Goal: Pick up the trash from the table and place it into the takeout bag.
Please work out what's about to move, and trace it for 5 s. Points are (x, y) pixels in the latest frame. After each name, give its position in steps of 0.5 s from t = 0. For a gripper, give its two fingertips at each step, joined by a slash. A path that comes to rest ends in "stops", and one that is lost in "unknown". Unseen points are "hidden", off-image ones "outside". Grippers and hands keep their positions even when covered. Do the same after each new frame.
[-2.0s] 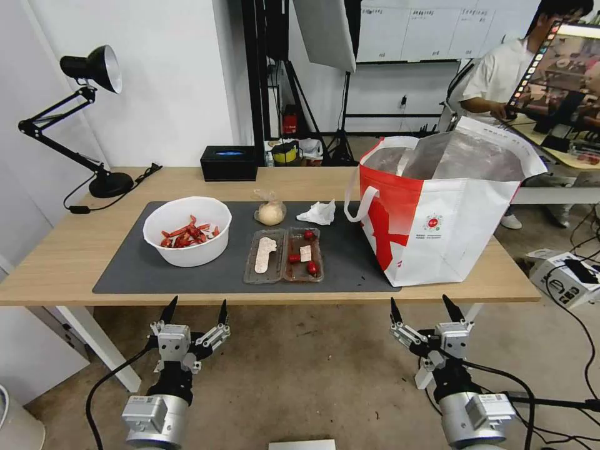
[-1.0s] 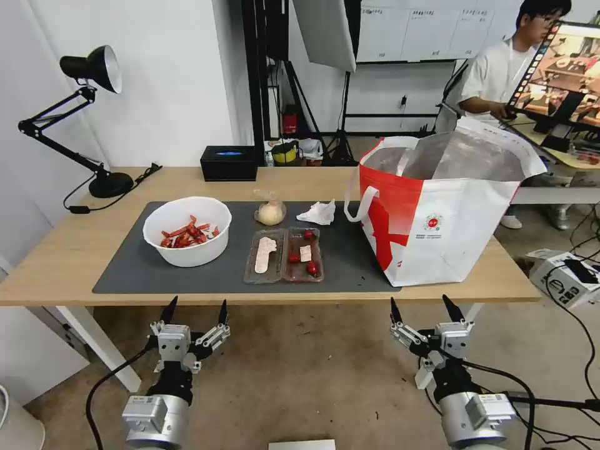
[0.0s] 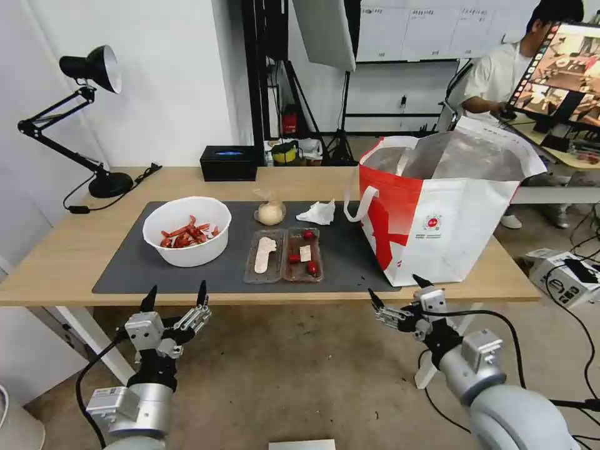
robot's left gripper: (154, 290)/(204, 283) (162, 294)/(205, 280) (181, 294)/(209, 268) (203, 298)/(220, 265) (217, 289)/(233, 258) (233, 285)/(249, 255) (248, 289)/(266, 260) (257, 291)/(276, 263) (262, 291)/(281, 263) (268, 287)/(286, 259) (268, 282)/(286, 254)
robot's right gripper: (416, 279)/(372, 292) (405, 276)/(363, 291) (401, 278)/(359, 292) (395, 281)/(354, 296) (385, 286)/(344, 302) (384, 288)/(344, 303) (386, 288)/(346, 303) (387, 289)/(347, 303) stops

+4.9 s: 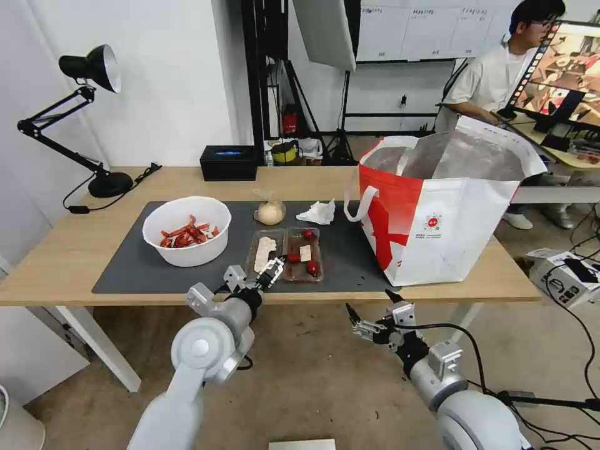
clear plastic clamshell box: (284, 255) (284, 252) (287, 251) (289, 250) (292, 250) (297, 251) (302, 252) stops
robot's left gripper: (269, 284)/(287, 256) (266, 276)/(283, 247) (265, 265)/(281, 236) (265, 261)/(281, 231) (266, 258)/(281, 228) (276, 257)/(292, 227) (290, 261)/(308, 232) (279, 234)/(310, 237) (295, 242)/(306, 250) (303, 255)/(303, 255) (296, 261)/(296, 262)
robot's right gripper: (388, 293)/(348, 306) (387, 294)/(348, 307) (388, 294)/(349, 307) (388, 294)/(349, 307) (388, 295)/(348, 308) (389, 296)/(349, 309) (395, 291)/(354, 305) (403, 284)/(361, 295) (401, 281)/(360, 290) (385, 266)/(350, 263) (364, 244)/(335, 231)

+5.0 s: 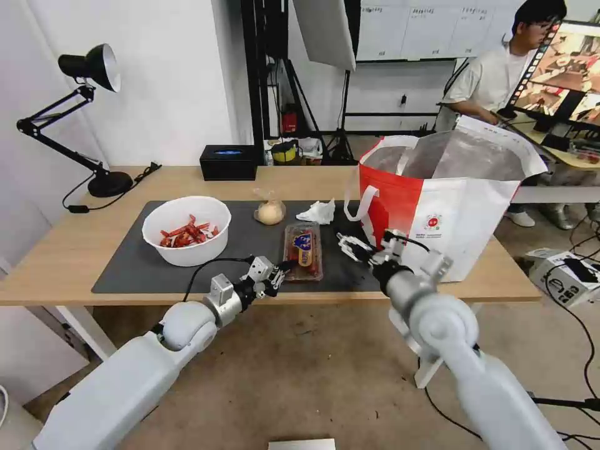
clear plastic clamshell box: (303, 252) (303, 252) (303, 252) (303, 252) (302, 253) (301, 253) (300, 253) (299, 254) (297, 247) (292, 191) (392, 112)
robot's left gripper: (296, 261)/(296, 262) (295, 261)/(295, 261) (296, 258)/(297, 258) (297, 257)/(298, 257) (298, 258)/(298, 258) (298, 257)/(298, 257) (296, 254)/(296, 254) (290, 249)/(290, 249) (250, 251)/(264, 260) (214, 264)/(248, 280) (210, 267)/(246, 283)
robot's right gripper: (364, 244)/(335, 231) (334, 245)/(307, 228) (326, 250)/(298, 234) (320, 253)/(291, 238) (314, 256)/(286, 242) (310, 257)/(284, 246) (304, 259)/(292, 254) (299, 257)/(298, 257) (294, 246)/(294, 246) (288, 187)/(288, 186) (377, 108)/(376, 108)

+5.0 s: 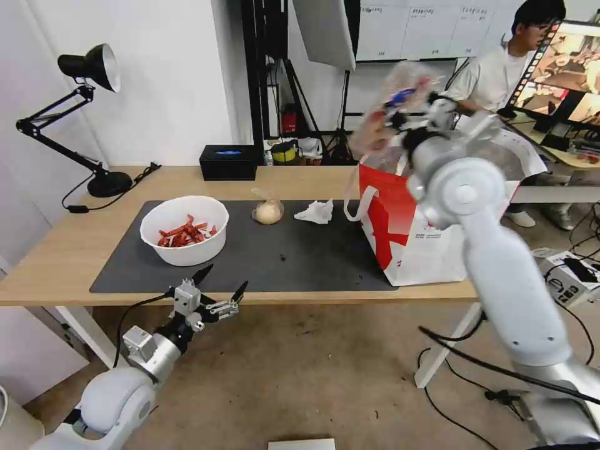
clear plastic clamshell box: (392, 112) (442, 137) (437, 156) hidden hidden hidden hidden hidden hidden hidden hidden
robot's left gripper: (210, 267)/(246, 283) (222, 263)/(258, 281) (222, 263)/(258, 281) (221, 263)/(257, 280) (215, 259)/(252, 275) (202, 258)/(240, 273) (191, 261)/(230, 276) (189, 275)/(229, 290) (183, 293)/(223, 305) stops
robot's right gripper: (377, 108)/(376, 108) (436, 132)/(436, 132) (435, 162)/(424, 153) (444, 170)/(416, 149) (440, 137)/(411, 112) (411, 115)/(382, 95) (375, 193)/(339, 203) (375, 267)/(338, 280) (379, 296)/(341, 307) (377, 299)/(340, 310) (371, 290)/(335, 301)

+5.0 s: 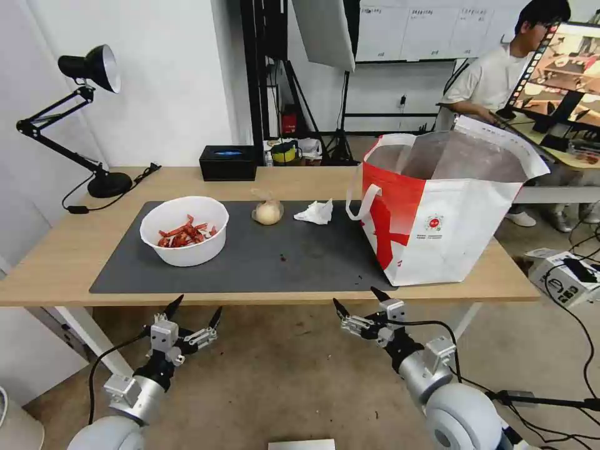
robot's left gripper: (181, 297)/(221, 308) (180, 292)/(220, 303) (174, 287)/(215, 298) (172, 287)/(214, 298) (174, 286)/(216, 297) (177, 285)/(219, 297) (177, 284)/(219, 297) (177, 285)/(219, 297) (179, 283)/(220, 296) stops
robot's right gripper: (371, 290)/(335, 301) (352, 263)/(316, 276) (317, 228)/(280, 238) (314, 203)/(278, 209) (319, 201)/(286, 205) (324, 199)/(292, 203) (323, 199)/(291, 203) (325, 202)/(294, 206) (329, 204)/(298, 208) (324, 211)/(303, 213) (317, 214)/(313, 214)

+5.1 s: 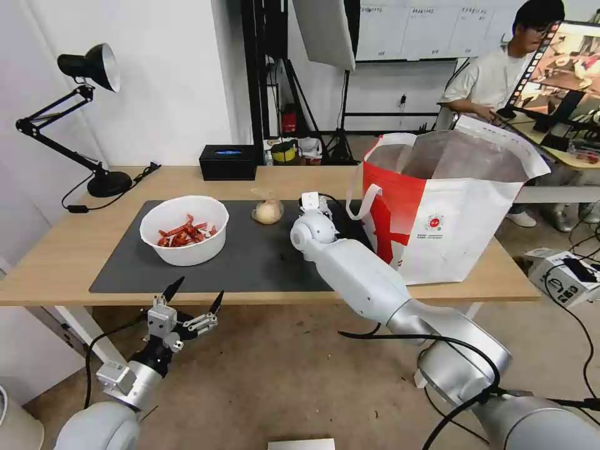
crumpled white tissue: hidden (314, 196) (320, 176) (307, 192) (361, 139) (428, 121) (448, 132) (455, 135) (451, 127) hidden hidden
robot's right gripper: (315, 214)/(315, 214) (315, 203)/(315, 203) (319, 185)/(319, 185) (308, 202)/(308, 202) (372, 136)/(371, 136) (425, 134)/(418, 133) (449, 150)/(415, 146) (462, 152)/(413, 153) (461, 135)/(412, 150) (462, 132)/(414, 153) (443, 133)/(396, 141)

